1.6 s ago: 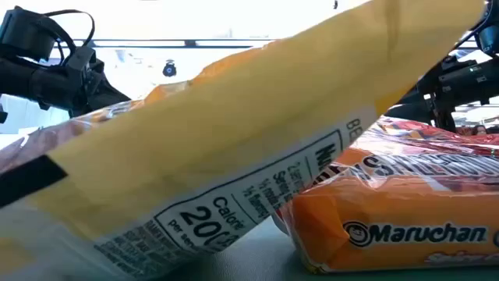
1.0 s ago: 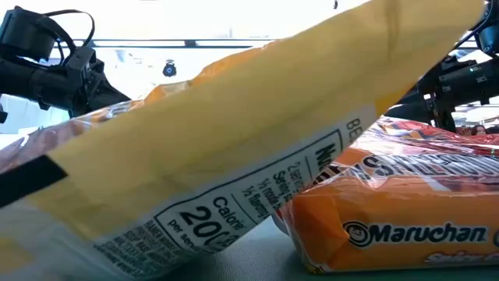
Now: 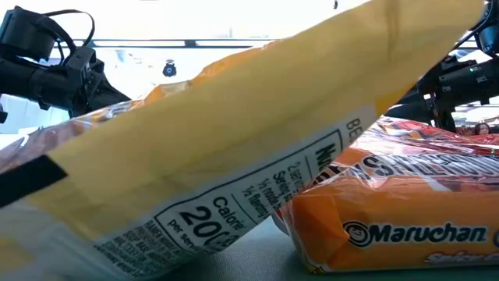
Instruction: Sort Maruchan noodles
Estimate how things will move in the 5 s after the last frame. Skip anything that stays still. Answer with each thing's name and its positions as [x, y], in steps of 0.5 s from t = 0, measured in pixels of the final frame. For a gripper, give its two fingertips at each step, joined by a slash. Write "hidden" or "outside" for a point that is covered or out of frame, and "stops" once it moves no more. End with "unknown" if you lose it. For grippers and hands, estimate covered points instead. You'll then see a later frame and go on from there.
right gripper: [377, 114]/[380, 100] [377, 114]/[380, 100] [379, 113]/[381, 98] [383, 109]/[382, 94] [385, 107]/[385, 91] [388, 104]/[387, 88] stops

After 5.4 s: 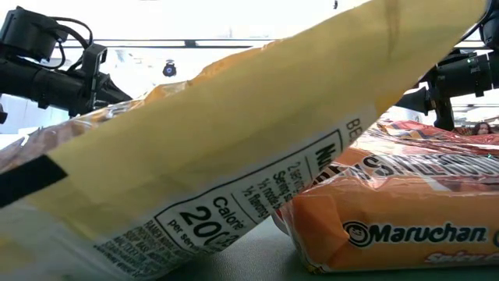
left gripper: [139, 102]/[133, 115] [147, 87]/[142, 100] [147, 85]/[142, 98] [147, 91]/[139, 105] [147, 77]/[142, 91] [148, 63]/[146, 77] [154, 52]/[154, 67] [186, 55]/[179, 70] [217, 58]/[205, 73] [242, 64]/[226, 79] [257, 75]/[241, 88]
right gripper: [388, 104]/[387, 88] [388, 104]/[387, 88] [388, 104]/[387, 88] [388, 104]/[387, 88] [391, 100]/[388, 85] [394, 96]/[389, 81] [396, 92]/[389, 78] [395, 89]/[385, 75] [394, 86]/[381, 72] [394, 91]/[380, 78] [396, 108]/[385, 99]

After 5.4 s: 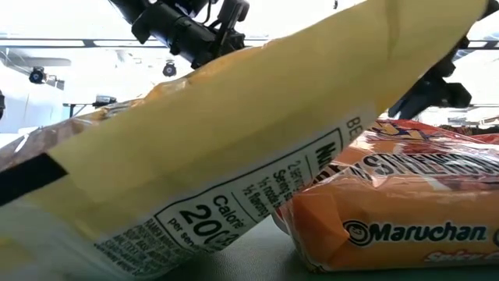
red ramen packet: [468, 147] [468, 147] [468, 147] [468, 147] hidden hidden hidden hidden [441, 142] stops
left gripper: [269, 84]/[253, 95] [279, 55]/[265, 74] [320, 101]/[300, 113] [335, 129]/[312, 137] [358, 132]/[331, 139] [359, 134]/[333, 142] [329, 133]/[306, 140] [318, 135]/[294, 140] [306, 136]/[283, 140] stops
right gripper: [398, 122]/[388, 116] [405, 105]/[391, 92] [479, 112]/[468, 111] [476, 152]/[460, 150] [453, 154]/[437, 150] [425, 142]/[413, 136] [413, 118]/[405, 110] [406, 121]/[395, 112] [399, 124]/[384, 114] [396, 134]/[377, 121] [394, 144]/[370, 129]

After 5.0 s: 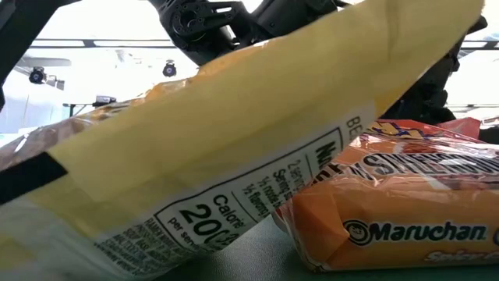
red ramen packet: [443, 140] [451, 140] [458, 139] [463, 137] [423, 114] hidden [386, 100] [388, 129] hidden hidden hidden
left gripper: [304, 137]/[281, 140] [304, 137]/[281, 140] [304, 137]/[281, 140] [304, 134]/[281, 139] [304, 134]/[281, 139] [300, 137]/[277, 140] [292, 140]/[271, 144] stops
right gripper: [394, 144]/[370, 129] [399, 145]/[377, 131] [404, 147]/[385, 134] [407, 142]/[396, 136] [373, 113]/[363, 108] [339, 90]/[329, 84] [351, 105]/[342, 100] [357, 134]/[347, 129] [345, 143]/[334, 137] [340, 144]/[323, 139] [333, 138]/[315, 133]

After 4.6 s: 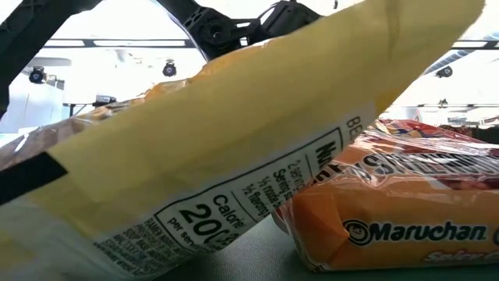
left gripper: [290, 142]/[271, 145] [290, 144]/[271, 147] [290, 142]/[267, 147] [291, 146]/[261, 152] [284, 158]/[249, 163] [280, 173]/[242, 176] [275, 182]/[237, 185] [270, 187]/[234, 191] [266, 192]/[231, 196] [260, 195]/[234, 197] [256, 195]/[236, 197]
right gripper: [339, 144]/[321, 139] [331, 137]/[313, 131] [338, 133]/[319, 127] [344, 137]/[324, 131] [348, 140]/[328, 134] [349, 140]/[330, 134] [345, 140]/[326, 134] [335, 140]/[316, 134] [326, 140]/[306, 134] [321, 140]/[301, 134] [320, 140]/[300, 134]

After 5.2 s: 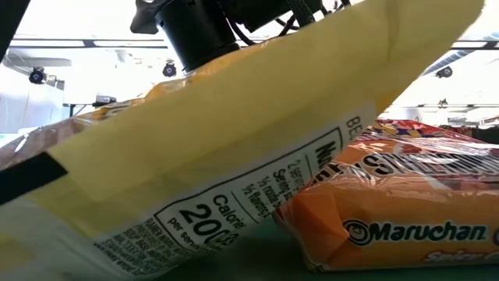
left gripper: [256, 195]/[236, 197] [265, 181]/[246, 185] [272, 159]/[253, 164] [269, 155]/[250, 160] [270, 157]/[250, 161] [265, 159]/[246, 164] [257, 160]/[238, 165] [256, 160]/[236, 165] stops
right gripper: [320, 140]/[300, 134] [320, 140]/[300, 134] [320, 140]/[300, 133] [320, 136]/[300, 130] [320, 132]/[300, 126] [320, 129]/[300, 123] [320, 129]/[300, 123] [320, 129]/[300, 123] [320, 129]/[300, 123] [318, 130]/[299, 124] [312, 137]/[292, 130]

